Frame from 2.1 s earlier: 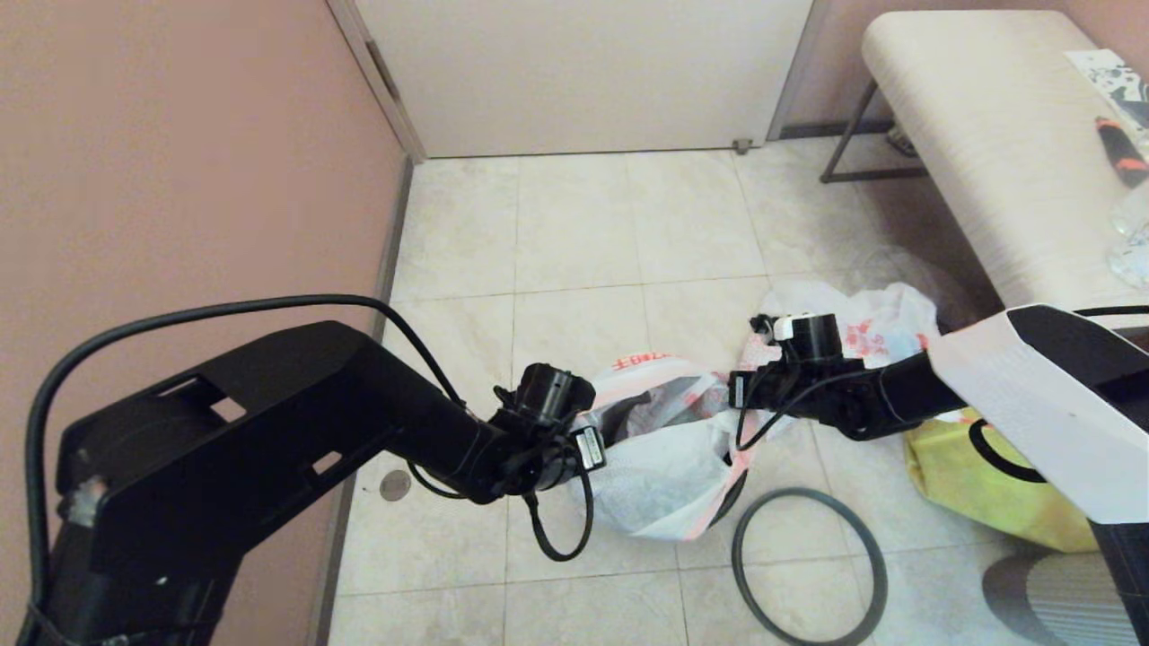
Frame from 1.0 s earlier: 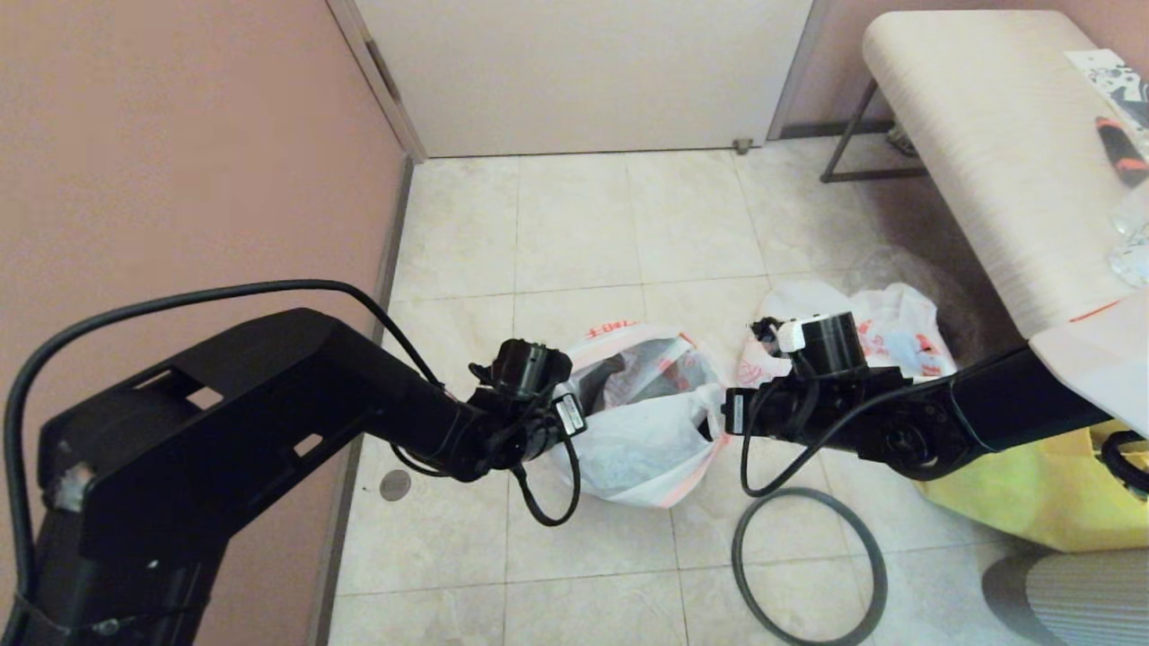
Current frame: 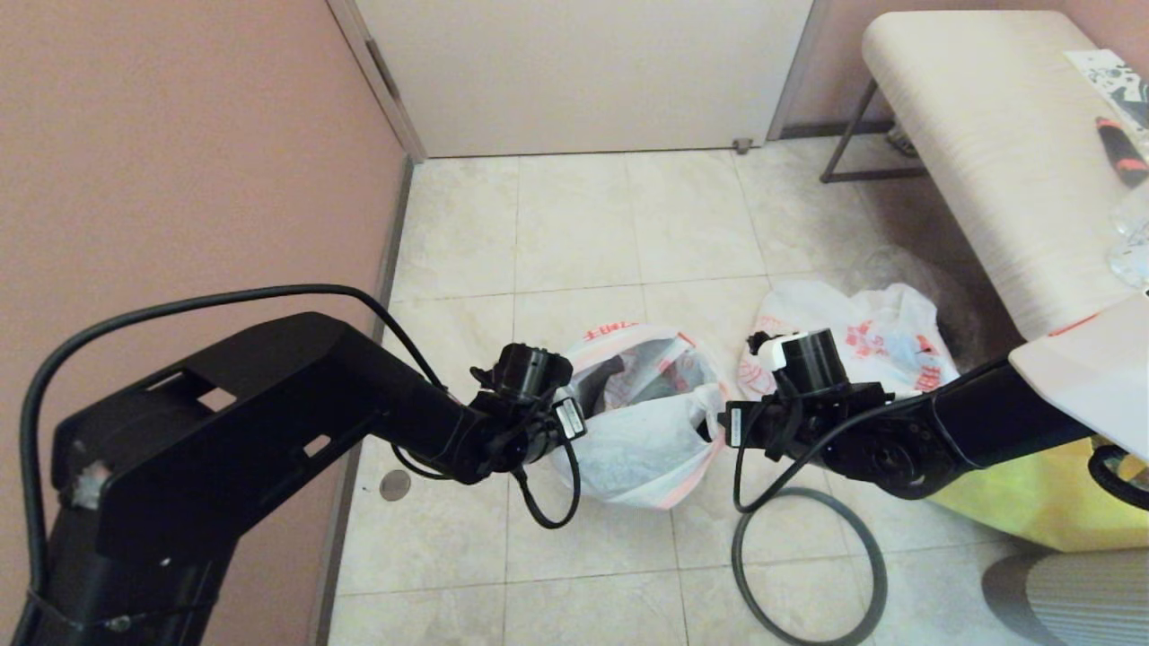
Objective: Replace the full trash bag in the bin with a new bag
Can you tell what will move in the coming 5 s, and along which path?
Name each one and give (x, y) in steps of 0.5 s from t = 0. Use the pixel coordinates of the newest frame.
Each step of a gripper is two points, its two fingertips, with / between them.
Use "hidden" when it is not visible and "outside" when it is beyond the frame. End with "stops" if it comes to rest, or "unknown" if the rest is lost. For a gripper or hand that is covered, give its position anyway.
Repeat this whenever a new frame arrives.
robot's left gripper: (557, 429)/(563, 426) (555, 429)/(562, 426) (555, 428)/(561, 426) (556, 428)/(562, 425) (554, 429)/(560, 427) (546, 432)/(565, 424) (520, 444)/(571, 425) (556, 409)/(557, 409) (586, 375)/(587, 375) (589, 347)/(590, 347) (585, 337)/(587, 336)
robot's right gripper: (727, 413)/(767, 414) (746, 425)/(747, 425) (742, 438)/(743, 438) (737, 434)/(738, 434) (777, 457)/(778, 457) (810, 449)/(812, 449) (823, 443)/(824, 443) (823, 441)/(825, 441) (815, 432)/(817, 432) (812, 422)/(813, 422) (801, 431)/(802, 431)

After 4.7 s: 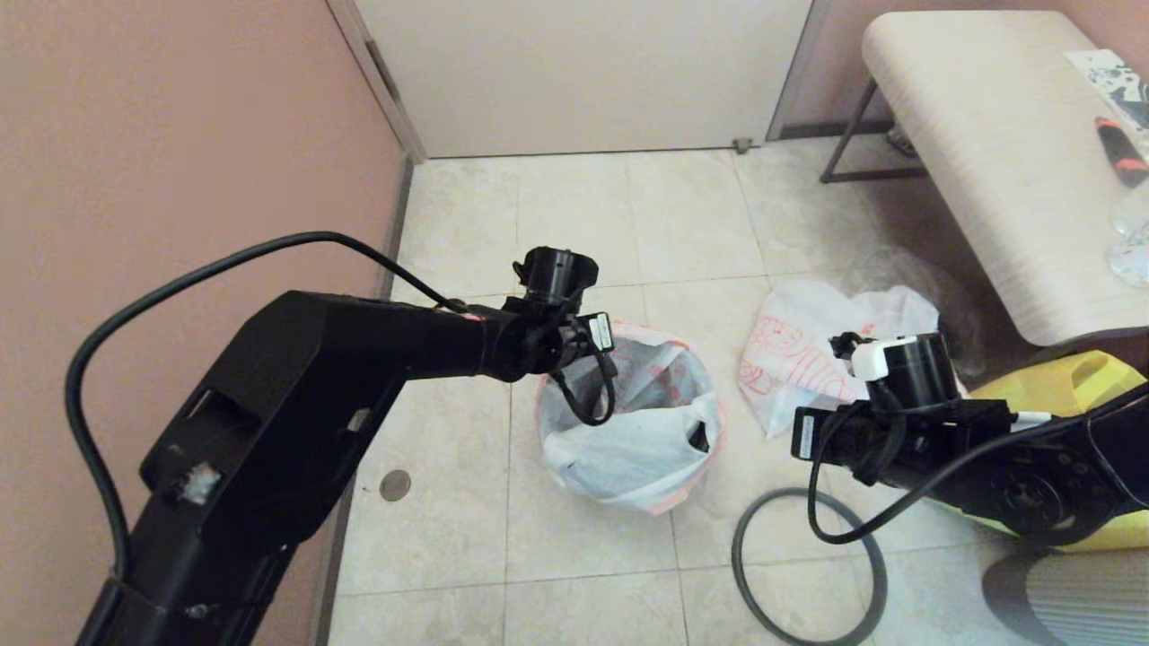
white plastic bag with red print: (628, 418) (627, 413) (627, 418) (627, 419) (628, 420) (628, 420) (627, 420) (629, 425) (631, 431) (656, 464) (664, 481)
dark round trash bin: (628, 427) (627, 422) (627, 426) (627, 427) (627, 427) (627, 427) (627, 427) (629, 432) (631, 437) (655, 466) (662, 482)
robot's left gripper: (585, 337)/(586, 337) (582, 342)/(583, 341) (582, 338)/(584, 337) (579, 334)/(580, 333) (584, 332)/(585, 332) (584, 328)/(585, 328) (583, 326)/(584, 325) (578, 329)/(579, 329) (573, 348)/(574, 348) (584, 376)/(585, 375) (567, 437)/(568, 437)
robot's right gripper: (806, 424)/(808, 424) (785, 427)/(786, 428) (757, 437)/(758, 437) (712, 434)/(713, 434) (681, 366)/(682, 366) (674, 347)/(675, 347) (670, 329)/(671, 329) (682, 328)/(683, 328) (693, 347)/(694, 347) (691, 338)/(692, 338) (720, 379)/(721, 379)

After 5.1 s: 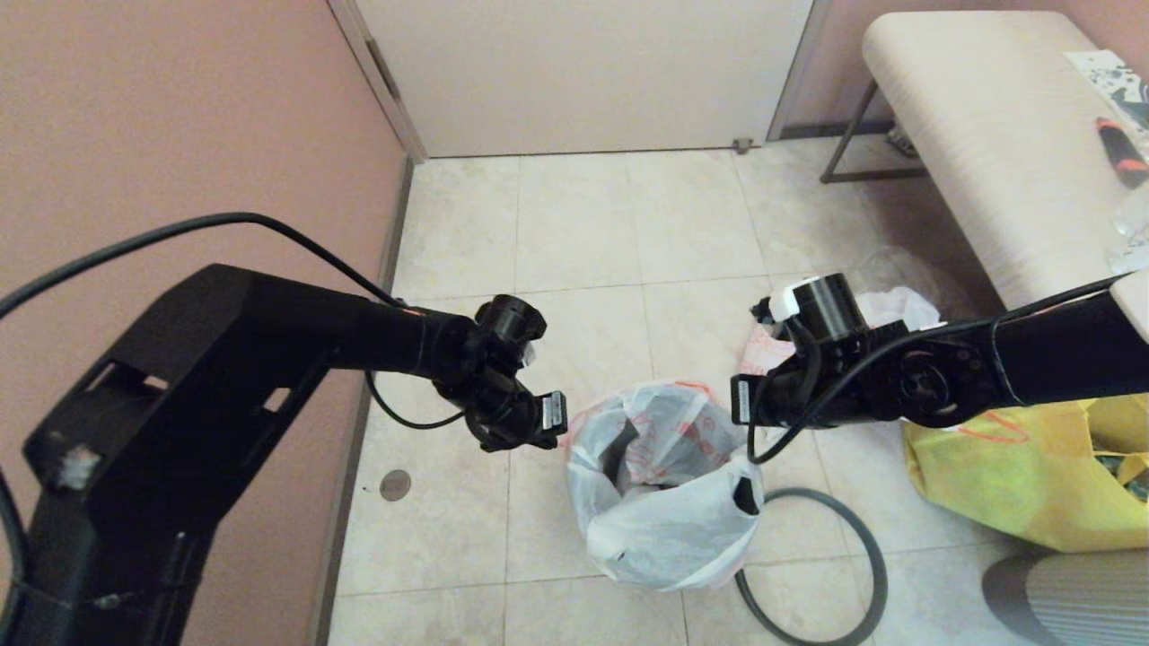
gray bin rim ring: (808, 567) (808, 567) (808, 567) (808, 567) (808, 567) (808, 567) (808, 567) (808, 567) (808, 567) (808, 567) (814, 533)
robot's left gripper: (553, 445)/(554, 445) (509, 491)/(511, 491) (506, 454)/(507, 454) stops
robot's right gripper: (743, 404)/(745, 404) (719, 443)/(720, 442) (672, 489)/(673, 489) (676, 505)/(677, 504) (676, 508)/(677, 507) (733, 538)/(734, 537) (882, 541)/(884, 541) (855, 520)/(857, 520) (835, 523)/(856, 514) (834, 510)/(866, 497) (858, 517)/(859, 516)

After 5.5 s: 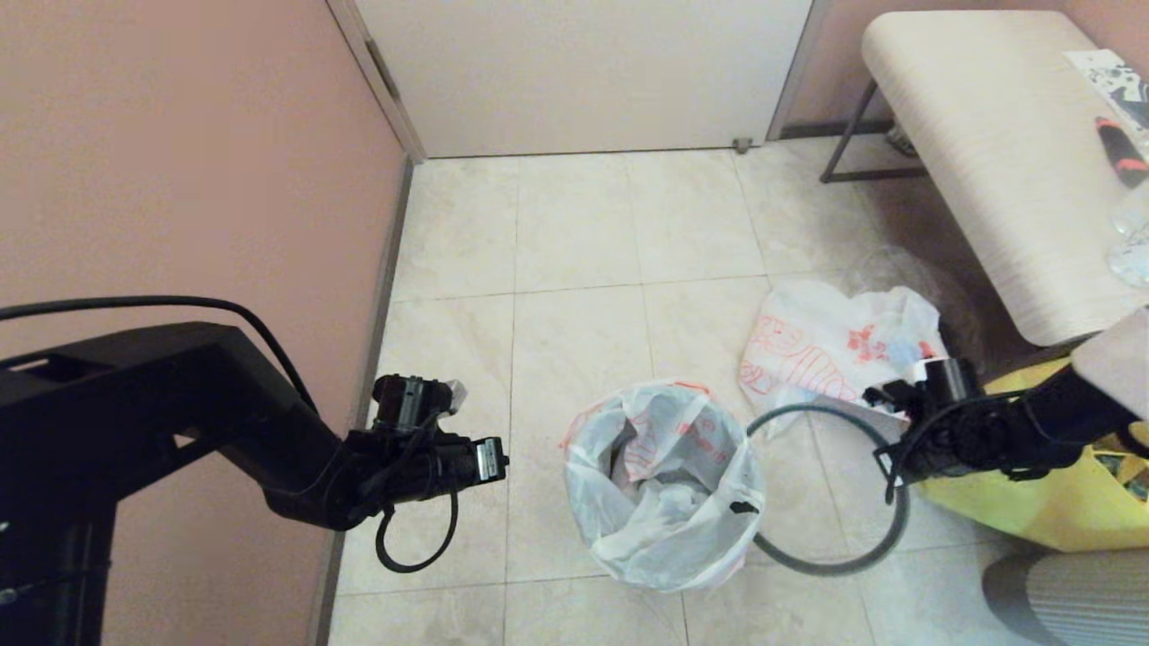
gray bin rim ring: (822, 488) (845, 400) (758, 325) (683, 444) (669, 463) (660, 467) (656, 470) (651, 474) (649, 478) stops
robot's left gripper: (505, 463)/(505, 463) (504, 465)/(505, 465) (504, 466)/(505, 465) (504, 465)/(505, 465) (504, 466)/(505, 466) (504, 466)/(505, 466) (504, 466)/(505, 466) (504, 466)/(505, 466) (503, 466)/(505, 466) (505, 442)/(506, 441) (558, 418)/(559, 418)
robot's right gripper: (902, 461)/(903, 461) (948, 368)/(950, 367) (857, 308)/(859, 308) (778, 418)/(779, 417) (759, 440)/(760, 440) (753, 441)/(754, 440) (745, 438)/(747, 438) (739, 432)/(740, 431) (710, 442)/(748, 431) (714, 458)/(745, 453) (714, 463)/(715, 463)

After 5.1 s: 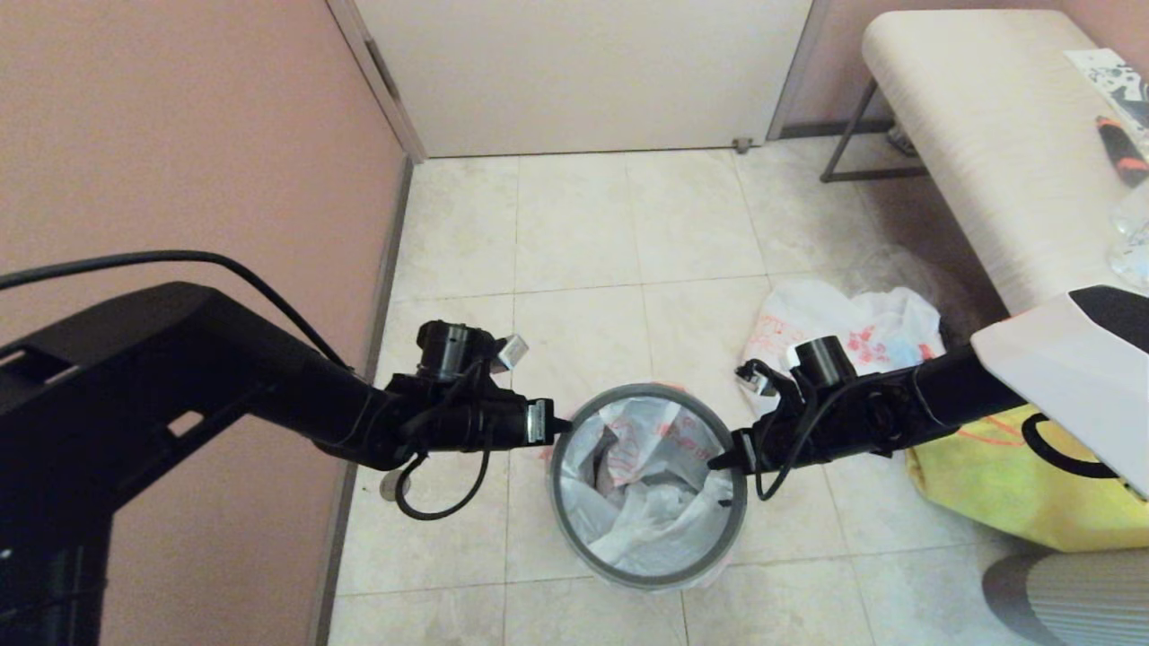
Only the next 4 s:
robot's left gripper: (568, 428)/(569, 428) (572, 445)/(573, 445) (568, 386)/(569, 386) (432, 304)/(434, 303) (65, 341)/(68, 341) outside outside outside outside
robot's right gripper: (716, 461)/(716, 461) (712, 465)/(713, 465) (721, 420)/(722, 420) (878, 417)/(879, 417) outside outside outside outside outside

